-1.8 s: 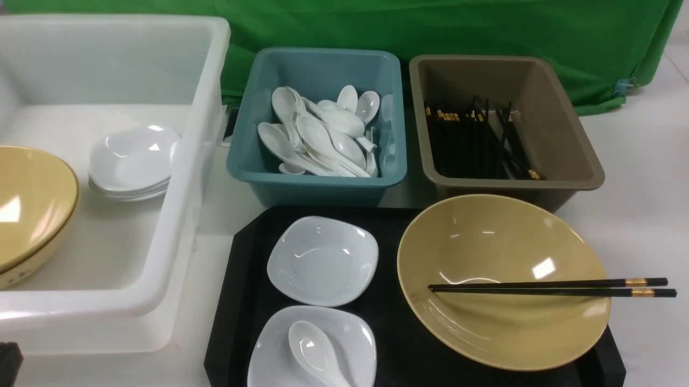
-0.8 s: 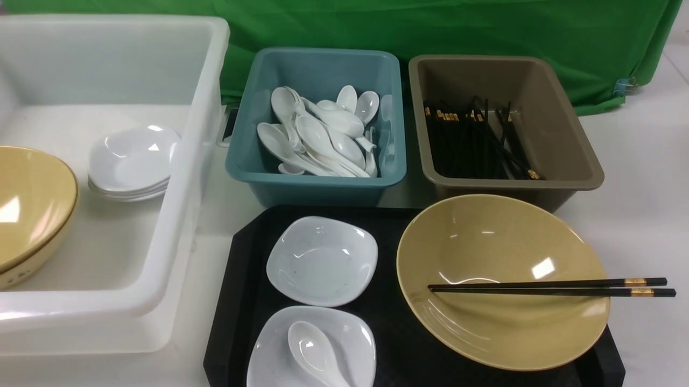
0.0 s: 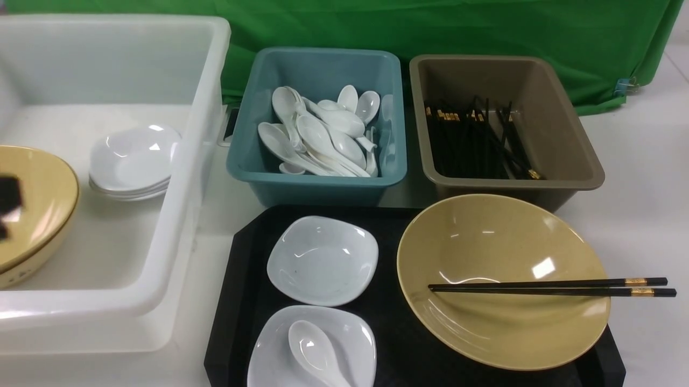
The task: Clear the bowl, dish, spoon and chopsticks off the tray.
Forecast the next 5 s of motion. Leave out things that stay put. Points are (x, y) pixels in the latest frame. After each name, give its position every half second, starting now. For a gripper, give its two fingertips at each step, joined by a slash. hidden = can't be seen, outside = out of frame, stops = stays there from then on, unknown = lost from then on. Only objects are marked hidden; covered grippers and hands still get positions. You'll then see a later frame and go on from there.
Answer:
black chopsticks: (552, 288) (552, 288) (552, 288) (556, 271) (543, 176) (511, 98) (504, 122) (506, 142) stops
robot's left gripper: outside (186, 267)/(186, 267) (326, 254)/(327, 255) (339, 223)/(339, 224) (349, 173)/(350, 173) (337, 65)/(337, 65) (344, 113)/(344, 113) (385, 167)/(386, 168) (398, 214)/(431, 229) (386, 215)/(424, 235) (271, 127)/(272, 128)
robot's right gripper: outside (592, 264)/(593, 262) (519, 311)/(535, 269) (525, 300)/(526, 297) (505, 178)/(506, 176) (478, 67)/(480, 66) (477, 100)/(492, 95) (583, 59)/(587, 58) (662, 228)/(664, 228) (636, 231)/(637, 231) (460, 321)/(489, 283)

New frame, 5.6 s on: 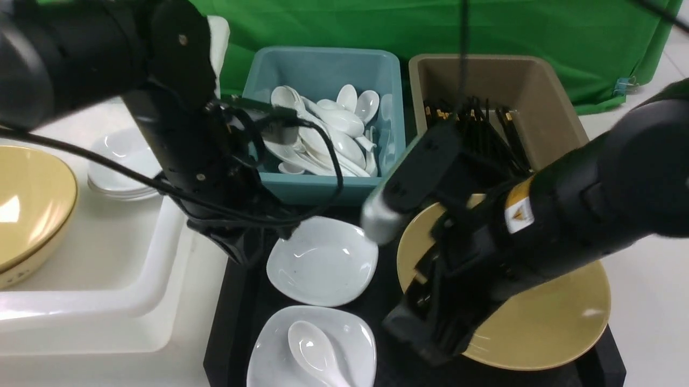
white soup spoon: (322, 359) (322, 359) hidden (374, 360) (361, 369) (353, 369) (348, 365) (353, 365) (344, 262) (336, 158) (317, 118)
large yellow bowl: (504, 282) (504, 282) (504, 282) (504, 282) (504, 282) (504, 282) (504, 282) (504, 282) (509, 278) (515, 275) (516, 274)
small white dish: (312, 355) (312, 355) (312, 355) (316, 359) (319, 359) (320, 358) (320, 358) (326, 359) stops
robot's left gripper: (250, 250)/(254, 252) (257, 248)/(261, 250) (353, 328)/(363, 355) (336, 354)/outside (342, 351)/(347, 365) (326, 370)/(327, 372) (342, 329)/(359, 370) (353, 344)/(368, 381) (361, 349)/(367, 363) (354, 151)/(367, 158) (325, 91)/(337, 95)
robot's right gripper: (399, 322)/(427, 278) (395, 300)/(418, 264) (634, 208)/(634, 208) (649, 211)/(649, 211) (647, 212)/(647, 212) (647, 212)/(647, 212) (647, 212)/(647, 212) (646, 209)/(646, 209) (644, 205)/(644, 205) (640, 199)/(640, 199) (636, 190)/(636, 190)

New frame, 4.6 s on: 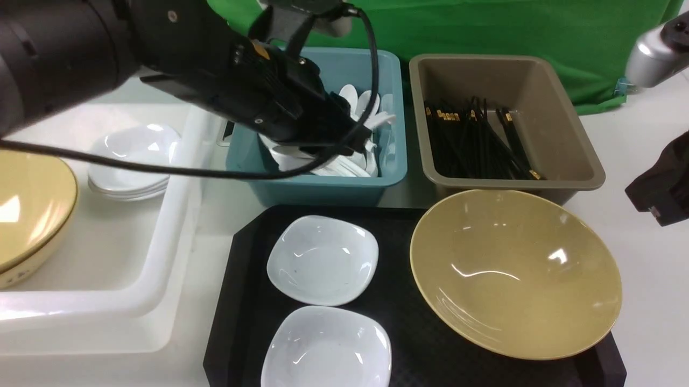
white soup spoon: (334, 138) (319, 122) (330, 141) (333, 145) hidden hidden hidden hidden (333, 145) stops
large yellow bowl: (516, 274) (516, 274) (516, 274) (516, 274) (516, 274) (514, 291) (511, 332) (395, 170) (5, 116) (2, 193) (2, 196)
robot's left gripper: (345, 135)/(357, 141) (330, 91)/(342, 95) (304, 90)/(343, 100) (345, 161)/(345, 161) (397, 212)/(438, 226) (414, 255)/(448, 263) (425, 301)/(427, 301) (294, 132)/(296, 132) outside outside outside
robot's right gripper: (640, 199)/(640, 199) (634, 189)/(634, 189) (617, 192)/(617, 192) (593, 187)/(594, 187) (647, 193)/(651, 191) (646, 188)/(652, 184) (643, 185)/(651, 180) (634, 153)/(643, 148) (330, 105)/(331, 104) (243, 102)/(244, 100) (513, 31)/(515, 30)

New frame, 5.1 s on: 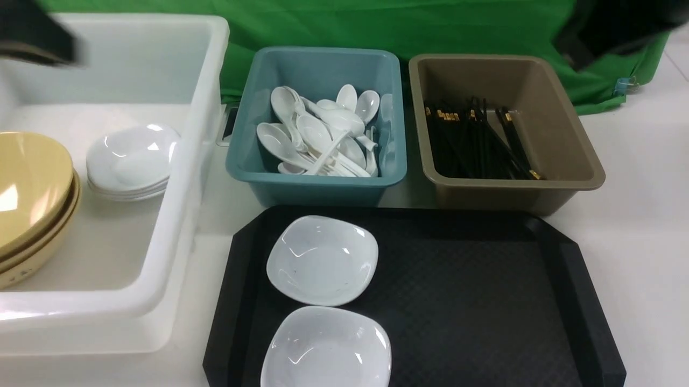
small white dish: (326, 354) (336, 357) (345, 359) (354, 362) (227, 199) (99, 35) (124, 112) (131, 146) (131, 153) stops
robot's left gripper: (68, 53)/(79, 52) (301, 287)/(324, 304) (288, 309)/(329, 331) (308, 344)/(322, 350) (321, 232)/(323, 233) (56, 39)/(58, 38) (97, 110)/(99, 110) (50, 118)/(90, 109) (263, 68)/(265, 68) (279, 225)/(304, 233) (278, 251)/(312, 261)
robot's right gripper: (564, 55)/(566, 53) (616, 120)/(618, 118) (639, 103)/(642, 101) (634, 99)/(637, 97) (640, 97)/(642, 95) (458, 97)/(460, 95) (306, 62)/(308, 60) (308, 66)/(310, 64) outside (636, 69)/(639, 67) (637, 66)/(640, 64)

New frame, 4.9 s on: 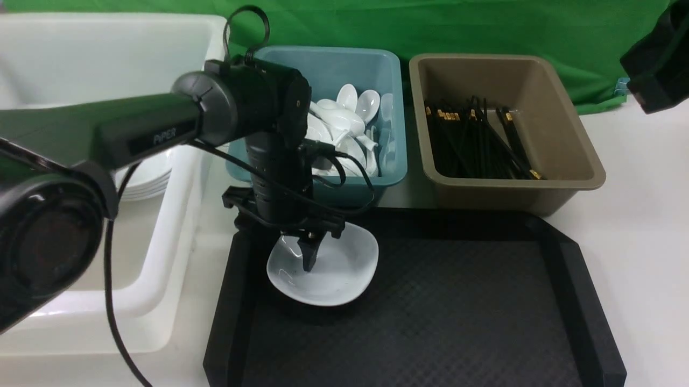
small white dish: (323, 260) (347, 273) (235, 146) (145, 52) (141, 89) (136, 127) (134, 149) stops
robot's left gripper: (274, 243)/(310, 256) (306, 260)/(315, 262) (311, 162)/(313, 162) (79, 54)/(81, 53) (87, 132)/(91, 130) (72, 129)/(106, 112) (74, 85)/(101, 76) outside outside (34, 305)/(35, 305) (35, 305)/(35, 306)
robot's right gripper: (637, 66)/(640, 64) (635, 68)/(639, 65) (639, 57)/(643, 55) (634, 49)/(638, 46) (629, 38)/(632, 36) (617, 38)/(620, 36) (616, 53)/(619, 51) outside outside outside outside

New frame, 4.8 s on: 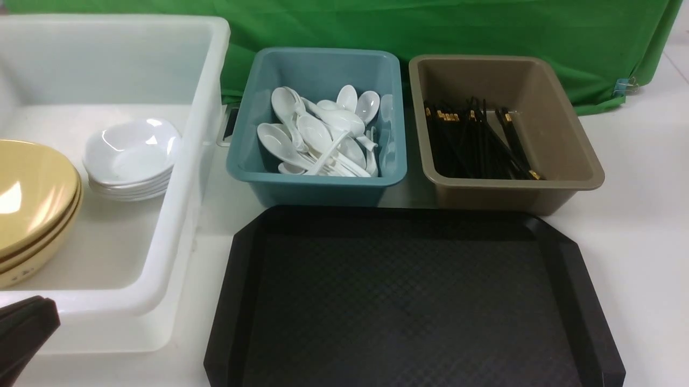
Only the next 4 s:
robot's left gripper: (35, 306)/(36, 306) (20, 294)/(21, 295) outside (3, 347)/(4, 347) stops

